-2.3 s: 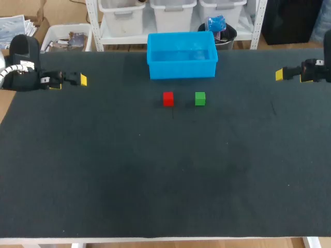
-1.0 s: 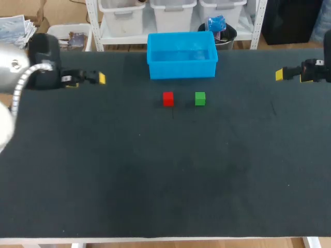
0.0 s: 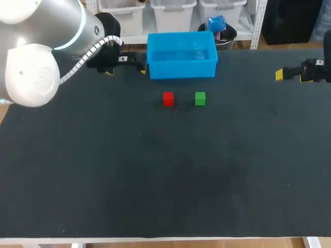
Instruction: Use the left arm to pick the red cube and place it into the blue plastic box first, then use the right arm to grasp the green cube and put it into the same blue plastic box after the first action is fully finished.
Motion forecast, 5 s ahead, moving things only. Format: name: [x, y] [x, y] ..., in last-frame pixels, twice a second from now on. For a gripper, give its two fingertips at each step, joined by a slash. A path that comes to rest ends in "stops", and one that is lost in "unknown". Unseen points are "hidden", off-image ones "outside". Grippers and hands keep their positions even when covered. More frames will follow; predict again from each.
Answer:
red cube: [168, 99] [168, 99] [168, 99] [168, 99] [168, 99] [168, 99] [168, 99] [167, 99] [166, 95] [165, 79] [163, 64]
robot's left gripper: [112, 72]/[141, 71] [124, 75]/[154, 73] [144, 73]/[174, 73] [148, 79]/[177, 79] [150, 90]/[178, 88] [150, 98]/[178, 95] [149, 100]/[177, 98] [158, 102]/[170, 101] [161, 99]/[170, 99] [160, 81]/[169, 81] [157, 66]/[167, 66]

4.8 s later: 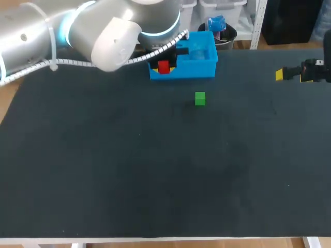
red cube: [164, 67] [161, 60] [155, 52] [157, 47] [159, 43] [163, 44] [165, 48] [166, 59] [164, 65] stops
robot's left gripper: [158, 70]/[167, 69] [155, 62]/[165, 62] [149, 54]/[159, 53] [152, 49]/[161, 49] [155, 44]/[163, 44] [159, 46]/[168, 46] [161, 50]/[169, 50] [159, 51]/[176, 51] [155, 36]/[180, 37] [144, 35]/[170, 35] [125, 42]/[152, 44]

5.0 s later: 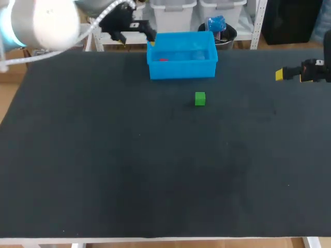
robot's left gripper: [125, 42]/[152, 44] [103, 69]/[130, 73] [88, 97]/[113, 105] [91, 101]/[115, 111] stops
robot's right gripper: [279, 78]/[302, 79] [279, 78]/[302, 79] [279, 78]/[302, 79] [279, 78]/[302, 79] [275, 72]/[299, 72] [233, 65]/[261, 67] [224, 65]/[253, 68] [224, 66]/[253, 68] [216, 66]/[247, 69] [193, 65]/[224, 65] [191, 77]/[220, 79]

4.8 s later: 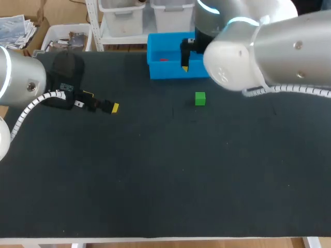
green cube: [200, 99] [200, 99] [200, 99] [200, 99] hidden hidden hidden hidden hidden [200, 51] [198, 48]
robot's right gripper: [189, 70]/[219, 71] [191, 85]/[220, 87] [190, 91]/[218, 93] [190, 93]/[217, 94] [189, 95]/[216, 96] [191, 100]/[215, 100] [198, 99]/[207, 99] [198, 84]/[208, 84] [200, 60]/[210, 60] [195, 50]/[205, 50] [196, 47]/[207, 48]

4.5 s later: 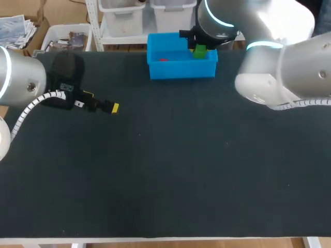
green cube: [200, 51] [198, 48] [196, 44] [194, 41] [192, 43] [191, 48] [190, 51] hidden hidden hidden hidden
robot's right gripper: [195, 50]/[205, 50] [196, 47]/[207, 48] [196, 39]/[206, 40] [189, 38]/[198, 39] [188, 39]/[196, 40] [186, 46]/[194, 48] [185, 49]/[194, 51] [177, 45]/[200, 50] [175, 33]/[199, 38] [174, 26]/[200, 30] [180, 29]/[207, 32]

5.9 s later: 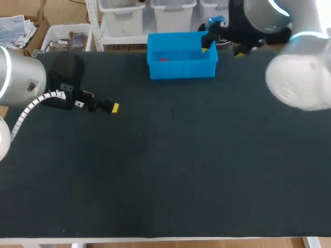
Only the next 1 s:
robot's right gripper: [206, 51]/[235, 55] [221, 60]/[251, 64] [224, 65]/[252, 71]

